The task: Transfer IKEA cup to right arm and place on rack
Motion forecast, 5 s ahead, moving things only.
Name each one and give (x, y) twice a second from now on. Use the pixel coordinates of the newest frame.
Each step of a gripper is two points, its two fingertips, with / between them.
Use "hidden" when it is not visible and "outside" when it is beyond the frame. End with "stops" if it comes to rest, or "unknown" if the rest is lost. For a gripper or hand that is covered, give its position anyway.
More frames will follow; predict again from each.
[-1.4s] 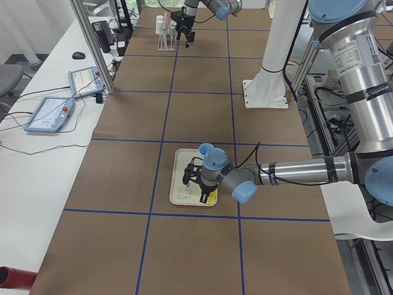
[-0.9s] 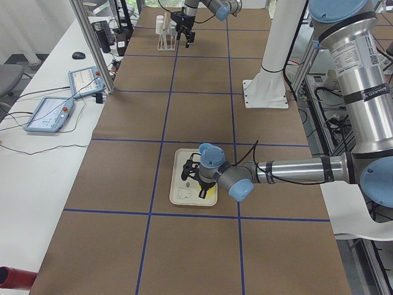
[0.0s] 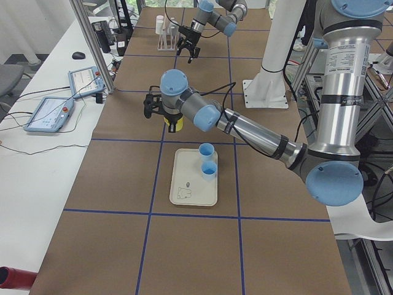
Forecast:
robot's left gripper: (173, 128)/(173, 128) (178, 91)/(178, 91) (185, 71)/(185, 70) (188, 63)/(188, 63) (189, 64)/(189, 63) (189, 66)/(189, 65) (189, 66)/(189, 66) (188, 66)/(188, 66) (188, 66)/(188, 66) (188, 64)/(188, 64) (189, 68)/(185, 54)
robot's right gripper: (189, 64)/(179, 57) (192, 74)/(180, 68) (194, 74)/(182, 67) (197, 73)/(184, 66) (198, 72)/(185, 65) (198, 71)/(185, 64) (198, 71)/(185, 64) (198, 71)/(185, 64) (197, 70)/(185, 63) (196, 69)/(186, 63) (194, 69)/(185, 64)

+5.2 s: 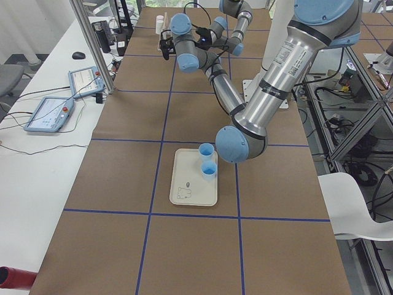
yellow cup: hidden hidden hidden (159, 36) (156, 20) (154, 12) (154, 15) (154, 18) (155, 19) (156, 23) (158, 27)
robot's left gripper: (188, 69)/(184, 53) (181, 84)/(179, 68) (176, 113)/(178, 97) (177, 121)/(180, 106) stops
robot's right gripper: (193, 69)/(184, 63) (186, 63)/(178, 57) (172, 53)/(166, 45) (163, 35)/(155, 27) (159, 14)/(151, 10) (160, 8)/(152, 7) (158, 13)/(151, 12) (159, 15)/(152, 15) (161, 16)/(153, 16) (161, 18)/(154, 18) (162, 20)/(154, 21)

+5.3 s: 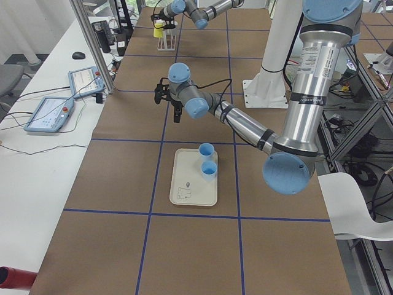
blue cup: (209, 170) (209, 170) (209, 170) (209, 170) (209, 170) (209, 170) (209, 170) (209, 170) (209, 170) (207, 167) (201, 147)
robot's left gripper: (178, 121)/(180, 105) (178, 121)/(180, 105) (178, 121)/(180, 106) (174, 129)/(178, 114) (175, 155)/(181, 139) (188, 178)/(194, 161) (200, 185)/(205, 168) (205, 183)/(208, 167) (205, 180)/(206, 173) (206, 172)/(206, 172) (198, 163)/(198, 163)
robot's right gripper: (163, 21)/(154, 22) (163, 21)/(152, 22) (160, 23)/(149, 21) (166, 29)/(155, 22) (176, 39)/(168, 30) (185, 49)/(177, 42) (188, 50)/(180, 43) stops

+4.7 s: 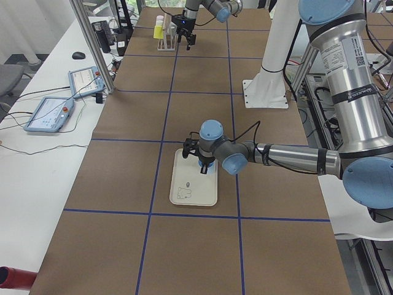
blue cup: (206, 165) (195, 131) (185, 97) (175, 68) hidden hidden hidden hidden hidden hidden hidden
robot's left gripper: (204, 169)/(204, 169) (190, 147)/(190, 147) (177, 101)/(177, 100) (179, 72)/(179, 71) (186, 61)/(186, 61) (187, 60)/(186, 60) (187, 61)/(187, 60) (189, 61)/(189, 61) (190, 60)/(190, 60) stops
robot's right gripper: (189, 51)/(180, 44) (188, 53)/(178, 47) (190, 61)/(178, 56) (193, 67)/(181, 61) (194, 68)/(182, 62) (198, 66)/(185, 60) stops

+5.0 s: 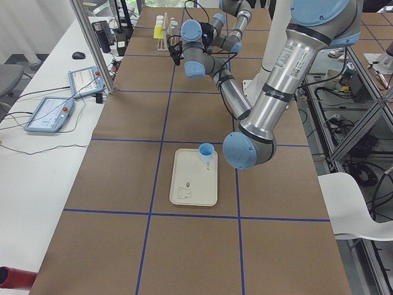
robot's left gripper: (193, 61)/(193, 61) (193, 60)/(193, 60) (192, 61)/(192, 59) (192, 69)/(187, 55) (186, 95)/(184, 78) (179, 127)/(181, 111) (176, 141)/(181, 125) stops
robot's right gripper: (199, 64)/(185, 57) (196, 64)/(186, 59) (196, 64)/(186, 59) (193, 67)/(184, 62) (186, 60)/(178, 54) (181, 44)/(174, 38) (182, 27)/(174, 22) (183, 15)/(175, 12) (184, 12)/(176, 10) (183, 16)/(175, 15) (180, 15)/(172, 15)

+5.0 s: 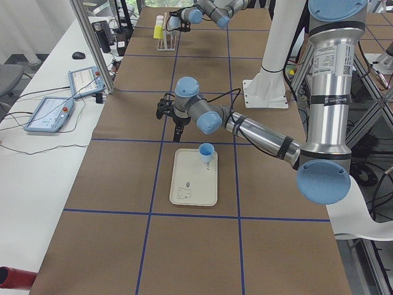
blue cup: (174, 23) (172, 25) (171, 28) (172, 30) (173, 31) stops
robot's left gripper: (177, 141)/(181, 125) (177, 141)/(181, 125) (177, 140)/(181, 125) (177, 140)/(181, 124) (177, 140)/(181, 124) (177, 142)/(181, 126) (180, 147)/(184, 131) (191, 158)/(195, 143) (201, 162)/(205, 148) (203, 159)/(205, 153) (204, 152)/(205, 152)
robot's right gripper: (179, 16)/(172, 15) (176, 18)/(168, 19) (175, 20)/(168, 20) (176, 22)/(169, 22) (177, 23)/(168, 23) (178, 29)/(167, 28) (183, 47)/(172, 41) (188, 61)/(179, 54) (195, 67)/(187, 61) stops

